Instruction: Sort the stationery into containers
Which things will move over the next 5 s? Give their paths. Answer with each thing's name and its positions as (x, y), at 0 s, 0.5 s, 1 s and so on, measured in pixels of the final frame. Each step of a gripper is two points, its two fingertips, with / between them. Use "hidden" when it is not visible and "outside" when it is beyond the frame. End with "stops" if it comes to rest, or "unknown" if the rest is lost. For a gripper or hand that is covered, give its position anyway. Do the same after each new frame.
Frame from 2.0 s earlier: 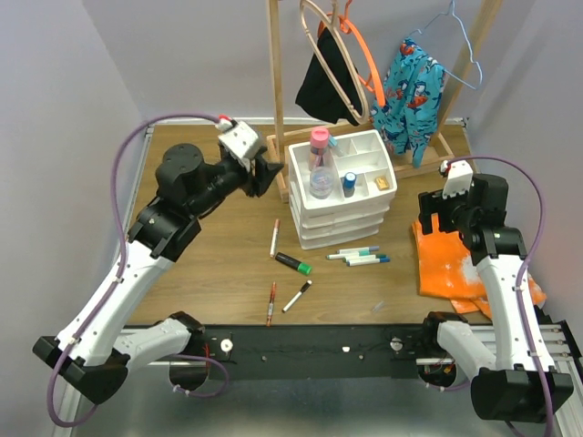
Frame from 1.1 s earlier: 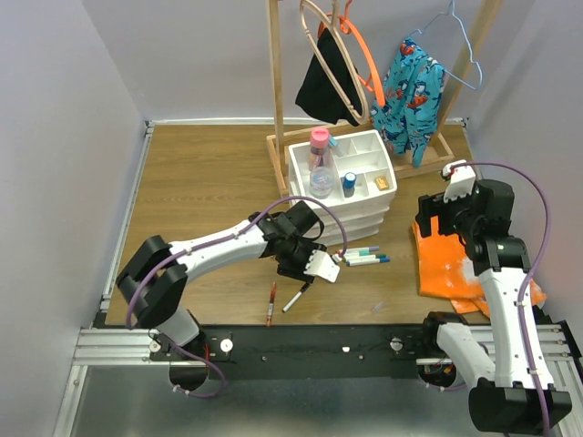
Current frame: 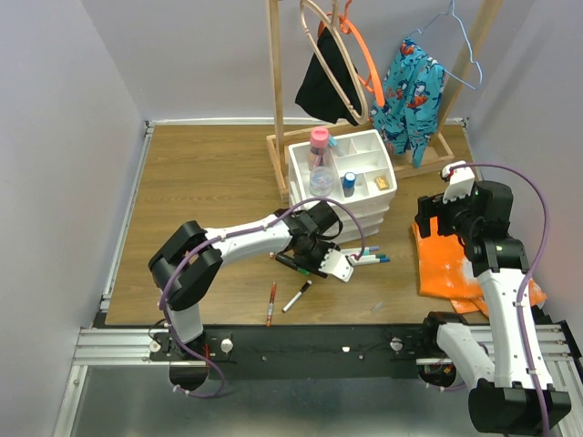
black highlighter with green cap: (292, 263) hidden hidden hidden (346, 158) (359, 133) (349, 124) (350, 130) (349, 142) hidden hidden
robot's left gripper: (316, 259)/(311, 270) (300, 269)/(294, 278) (299, 273)/(296, 278) (336, 231)/(334, 238) (363, 147)/(365, 156) (366, 120)/(370, 126) (355, 112)/(360, 117) (354, 118)/(359, 123) (349, 116)/(356, 124) (349, 116)/(359, 126) (360, 117)/(370, 129)

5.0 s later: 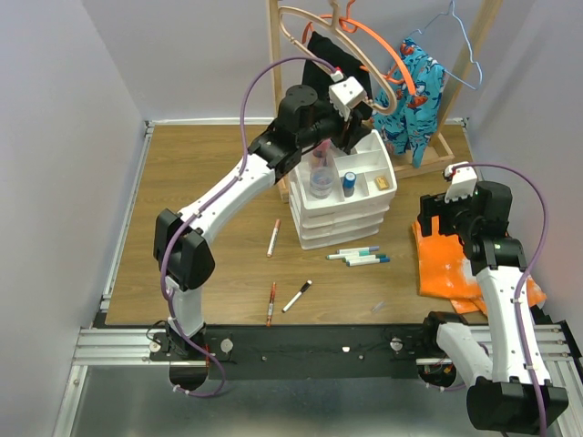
white marker with peach cap: (274, 238) (274, 238) (274, 238) (274, 238) (274, 237) (271, 237) (263, 228) (298, 203) (343, 174) (369, 167) (378, 159)
robot's left gripper: (361, 117)/(371, 129) (330, 101)/(346, 120) (258, 183)/(267, 188) (266, 218)/(276, 221) (273, 223)/(281, 225) (276, 225)/(278, 225) (272, 211)/(273, 211) (308, 187)/(308, 188) (354, 156)/(354, 157) (380, 148)/(380, 149) (389, 141)/(389, 142)
robot's right gripper: (420, 216)/(452, 209) (420, 216)/(452, 209) (417, 217)/(448, 209) (416, 217)/(448, 209) (416, 217)/(447, 209) (416, 217)/(447, 210) (418, 211)/(449, 204) (407, 192)/(435, 178) (395, 179)/(409, 163) (395, 165)/(405, 146) (386, 165)/(393, 146)

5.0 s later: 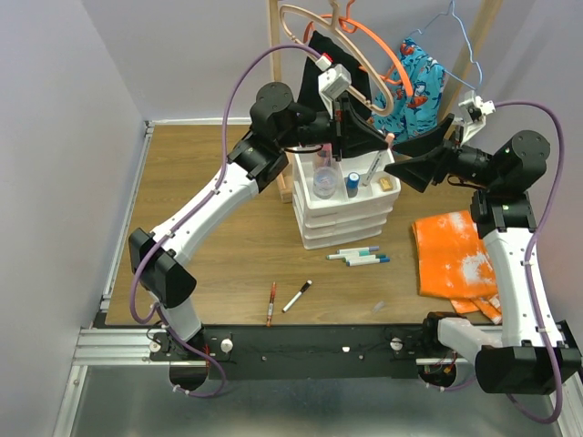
white marker with peach cap: (378, 159) (383, 159) (386, 159) (388, 151) (387, 135) (381, 134) (379, 143) (378, 148) stops
robot's left gripper: (388, 141)/(388, 142) (395, 142)/(395, 143) (392, 131)/(396, 142) (322, 91)/(332, 105) (311, 108)/(321, 122) (311, 112)/(321, 126) (310, 114)/(320, 127) (300, 150)/(308, 166) (299, 203)/(302, 219) (366, 247)/(363, 262) (386, 270)/(385, 277)
robot's right gripper: (386, 165)/(393, 146) (384, 159)/(389, 143) (386, 151)/(387, 147) (386, 150)/(388, 147) (386, 131)/(388, 129) (379, 129)/(382, 127) (377, 138)/(388, 131) (404, 158)/(422, 150) (395, 236)/(404, 220) (422, 187)/(445, 182) (464, 146)/(498, 152)

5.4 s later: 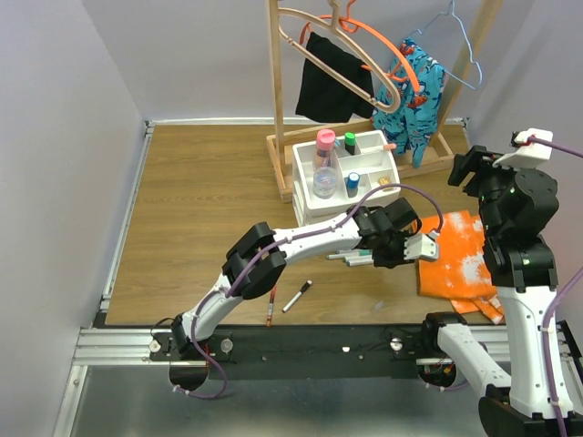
white marker with blue cap: (369, 262) (369, 262) (369, 262) (369, 262) (369, 261) (367, 263) (372, 253) (388, 209) (385, 144) (382, 144) hidden
robot's left gripper: (392, 263)/(392, 268) (387, 256)/(387, 260) (386, 258)/(386, 261) (386, 260)/(385, 263) (385, 263)/(385, 267) (386, 265)/(386, 267) (391, 265)/(391, 267) (415, 193)/(415, 195) (409, 126)/(409, 128) (404, 129)/(405, 131) (399, 130)/(402, 138)

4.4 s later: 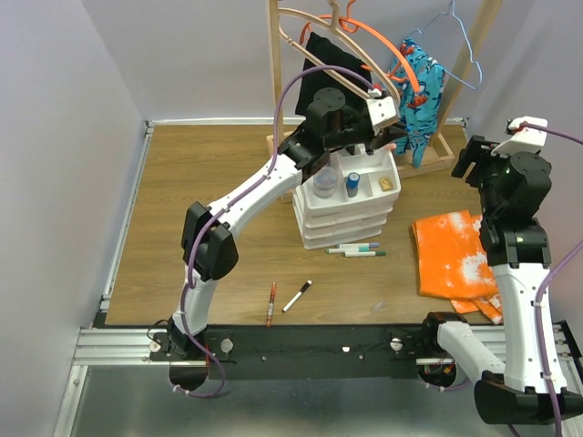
white marker with dark green cap: (364, 254) (364, 254) (364, 254) hidden (364, 254) (364, 254) (369, 257) (369, 257) (365, 264) (363, 269) (361, 269)
robot's left gripper: (406, 129)/(407, 131) (400, 132)/(402, 137) (398, 138)/(400, 150) (365, 259)/(361, 268) (387, 254)/(385, 263) (386, 256)/(385, 263) (382, 244)/(381, 251) (382, 246)/(381, 252) (381, 256)/(380, 262) (377, 260)/(376, 268) (371, 261)/(371, 269)
robot's right gripper: (465, 149)/(499, 156) (461, 156)/(494, 162) (457, 162)/(489, 169) (463, 158)/(497, 170) (474, 154)/(509, 168) (474, 155)/(508, 169) (468, 159)/(501, 172) (463, 162)/(496, 174) (463, 162)/(495, 174) (461, 164)/(493, 177) (459, 167)/(491, 179)

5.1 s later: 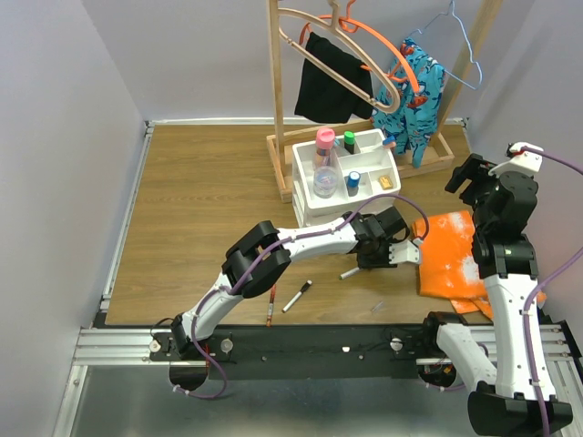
white marker with dark green cap: (361, 269) (357, 266) (363, 267) (372, 217) (380, 164) (381, 143) (373, 137) (373, 138) hidden (373, 138) (373, 138)
robot's left gripper: (371, 262)/(371, 269) (372, 266)/(372, 270) (378, 270)/(378, 271) (415, 206)/(415, 207) (416, 136)/(416, 137) (408, 130)/(409, 131) (395, 118)/(396, 122) (395, 122)/(399, 130) (404, 193)/(404, 201) (367, 260)/(364, 267) (368, 260)/(367, 268)
robot's right gripper: (459, 168)/(491, 180) (459, 168)/(491, 180) (458, 168)/(489, 180) (459, 169)/(491, 180) (470, 168)/(502, 180) (471, 169)/(503, 181) (473, 170)/(504, 182) (472, 171)/(503, 184) (470, 177)/(501, 189) (461, 192)/(491, 204) (458, 197)/(488, 208)

